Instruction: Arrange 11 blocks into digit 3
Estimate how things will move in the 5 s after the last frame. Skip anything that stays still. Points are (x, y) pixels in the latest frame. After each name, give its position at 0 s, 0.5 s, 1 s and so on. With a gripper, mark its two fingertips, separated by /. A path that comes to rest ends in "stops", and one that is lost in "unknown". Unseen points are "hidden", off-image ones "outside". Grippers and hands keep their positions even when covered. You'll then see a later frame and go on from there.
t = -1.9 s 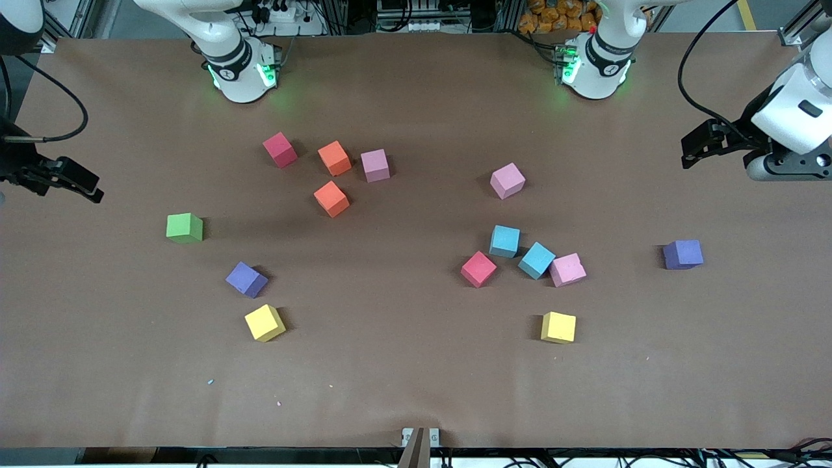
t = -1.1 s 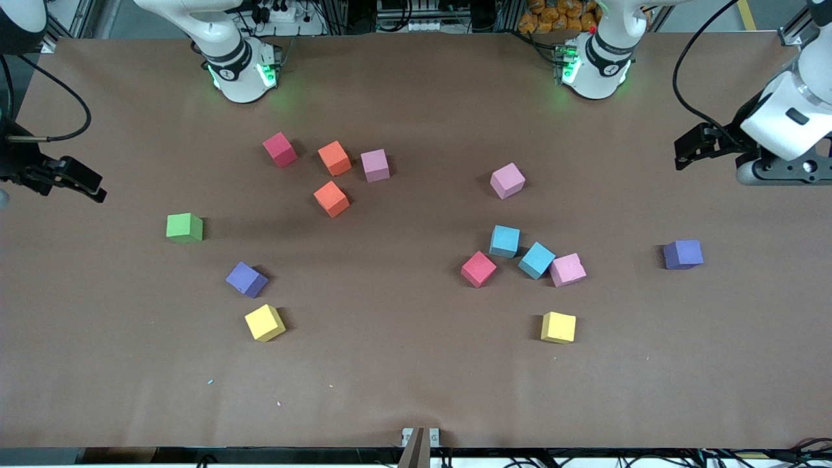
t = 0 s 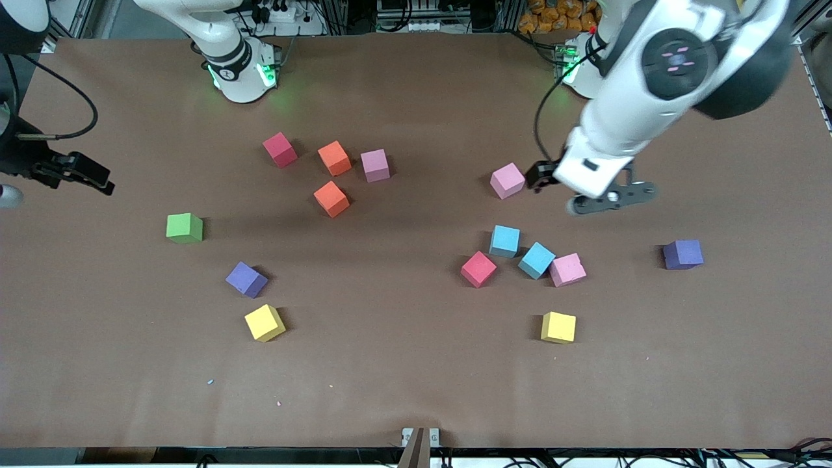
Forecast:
pink cube: (374, 165) (374, 165) (374, 165) (374, 165) (374, 165) (375, 165) (378, 166) (385, 168) (404, 170) (417, 168) (417, 167)
robot's left gripper: (537, 190)/(582, 180) (443, 181)/(482, 169) (397, 180)/(432, 170) (371, 168)/(404, 162) (363, 172)/(395, 166) (360, 169)/(391, 164) (364, 170)/(390, 166) (369, 174)/(390, 171) (394, 176)/(415, 174) (407, 170)/(428, 171) (405, 168)/(425, 170)
robot's right gripper: (63, 186)/(112, 192) (79, 186)/(128, 190) (83, 186)/(131, 189) (89, 184)/(136, 185) (95, 178)/(143, 177) (126, 173)/(169, 169) (186, 202)/(226, 195) (212, 217)/(247, 203) (243, 229)/(273, 207) (276, 236)/(300, 209) (305, 216)/(329, 193)

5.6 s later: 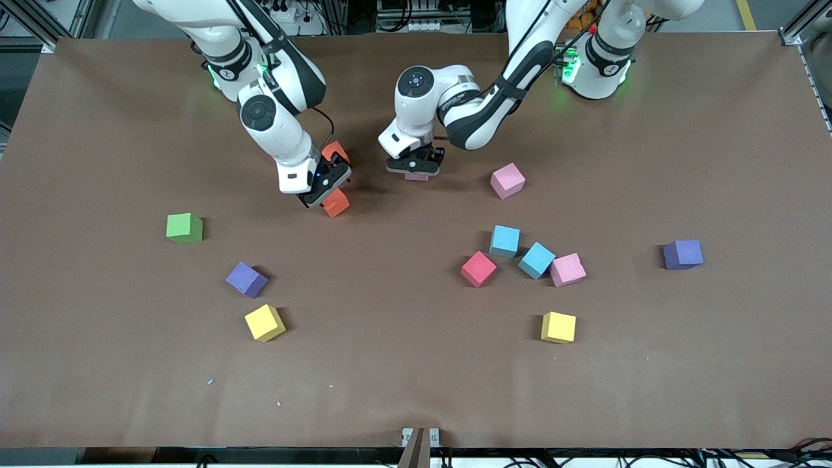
orange cube: (331, 199) (331, 199) (331, 199) (332, 199) (335, 201) (343, 201) (363, 184) (371, 174) (380, 167) (384, 165) (388, 165)
robot's left gripper: (406, 168)/(426, 170) (406, 168)/(426, 170) (398, 166)/(430, 168) (396, 164)/(429, 167) (410, 167)/(445, 167) (433, 177)/(468, 171) (455, 182)/(489, 171) (477, 186)/(509, 172) (485, 187)/(517, 174) (495, 188)/(526, 177) (493, 189)/(523, 178)
robot's right gripper: (321, 204)/(346, 181) (322, 205)/(346, 182) (318, 206)/(341, 183) (319, 204)/(342, 182) (324, 204)/(337, 189) (330, 213)/(340, 196) (356, 188)/(358, 171) (366, 182)/(362, 166) (375, 176)/(373, 159) (378, 175)/(377, 158) (382, 176)/(381, 159)

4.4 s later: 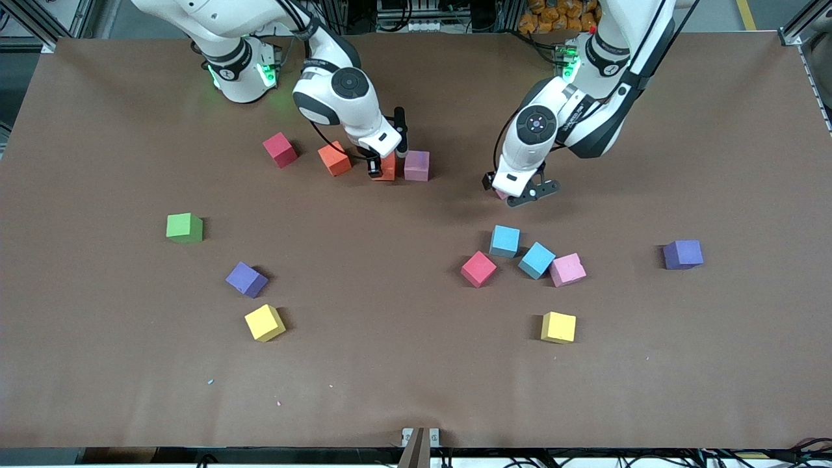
pink cube: (507, 181) (507, 181) (507, 181) (505, 182) (502, 183) (494, 182) (481, 179) (468, 175) (458, 170) (450, 165) (447, 164)
robot's left gripper: (494, 188)/(525, 176) (493, 188)/(523, 177) (494, 188)/(518, 179) (496, 189)/(515, 180) (492, 192)/(507, 178) (490, 193)/(499, 174) (477, 192)/(480, 172) (467, 188)/(468, 168) (455, 181)/(456, 161) (450, 178)/(451, 158) (447, 175)/(448, 156)

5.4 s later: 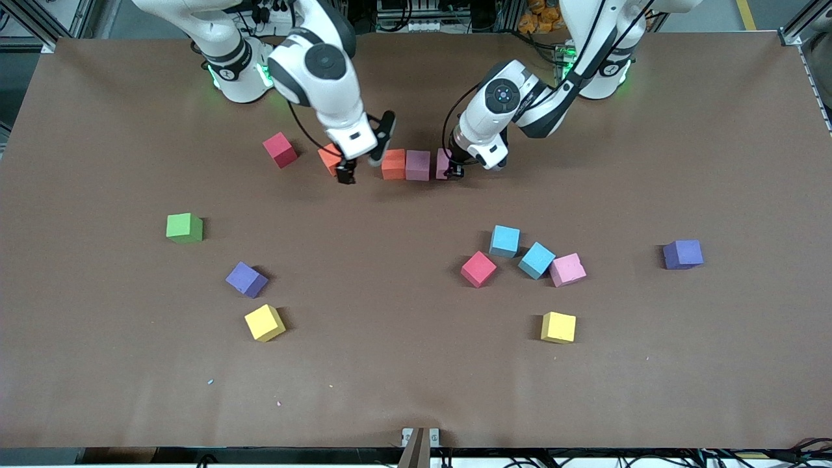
robot's right gripper: (350, 181)/(361, 151) (318, 191)/(333, 158) (307, 198)/(324, 166) (300, 199)/(320, 168) (305, 195)/(329, 170) (323, 173)/(350, 154) (320, 170)/(346, 151) (325, 163)/(351, 144) (323, 161)/(349, 143) (326, 162)/(351, 144) (332, 160)/(347, 149)

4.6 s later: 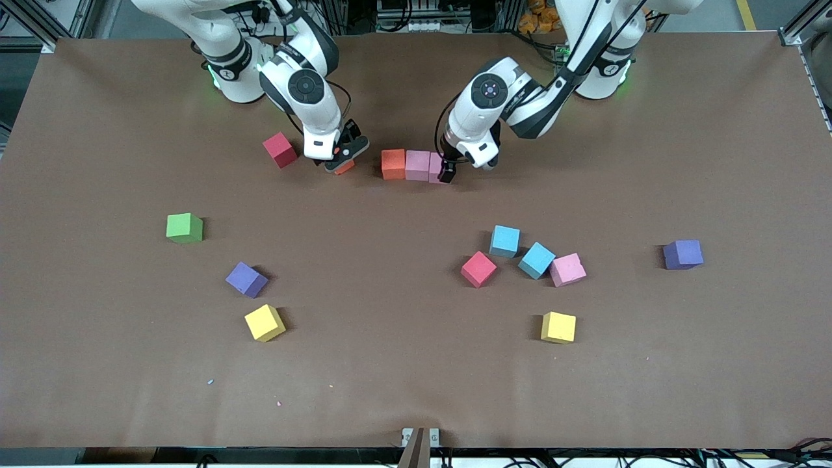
orange cube: (337, 159) (338, 160) (335, 169) (332, 181) (339, 189) (359, 191) (371, 191) (383, 191) (390, 191) stops
robot's left gripper: (441, 178)/(444, 149) (443, 177)/(448, 147) (457, 200)/(467, 171) (484, 227)/(502, 199) (500, 260)/(516, 230) (498, 264)/(507, 232) (506, 258)/(513, 225) (504, 255)/(511, 222) (500, 254)/(507, 224) stops
robot's right gripper: (327, 162)/(350, 145) (332, 160)/(346, 149) (326, 170)/(340, 161) (321, 182)/(338, 175) (324, 186)/(342, 183) (352, 189)/(370, 188) (365, 193)/(384, 194) (377, 188)/(395, 190) (382, 189)/(400, 190) stops

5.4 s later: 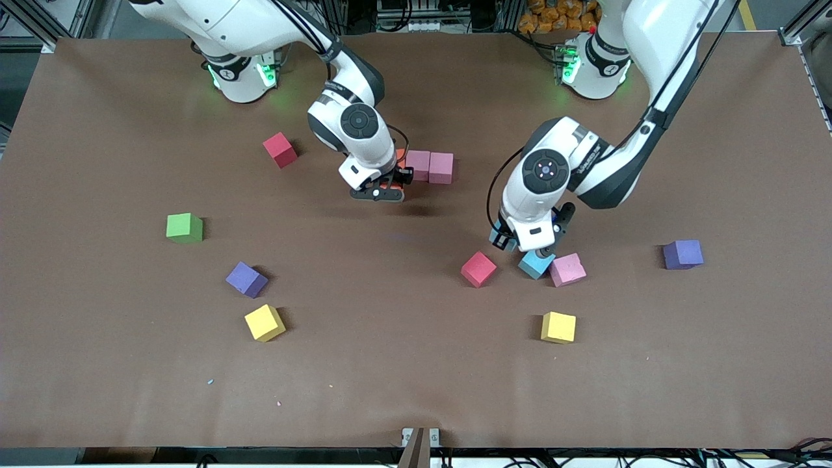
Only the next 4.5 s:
robot's left gripper: (501, 241)/(511, 223) (500, 235)/(515, 219) (505, 237)/(525, 226) stops
robot's right gripper: (383, 184)/(400, 185) (383, 184)/(400, 185) (384, 184)/(402, 185) (384, 184)/(401, 185) (383, 184)/(402, 185) (378, 183)/(407, 184) (376, 184)/(409, 184) (355, 187)/(390, 184) (318, 191)/(352, 184) (289, 172)/(322, 161)

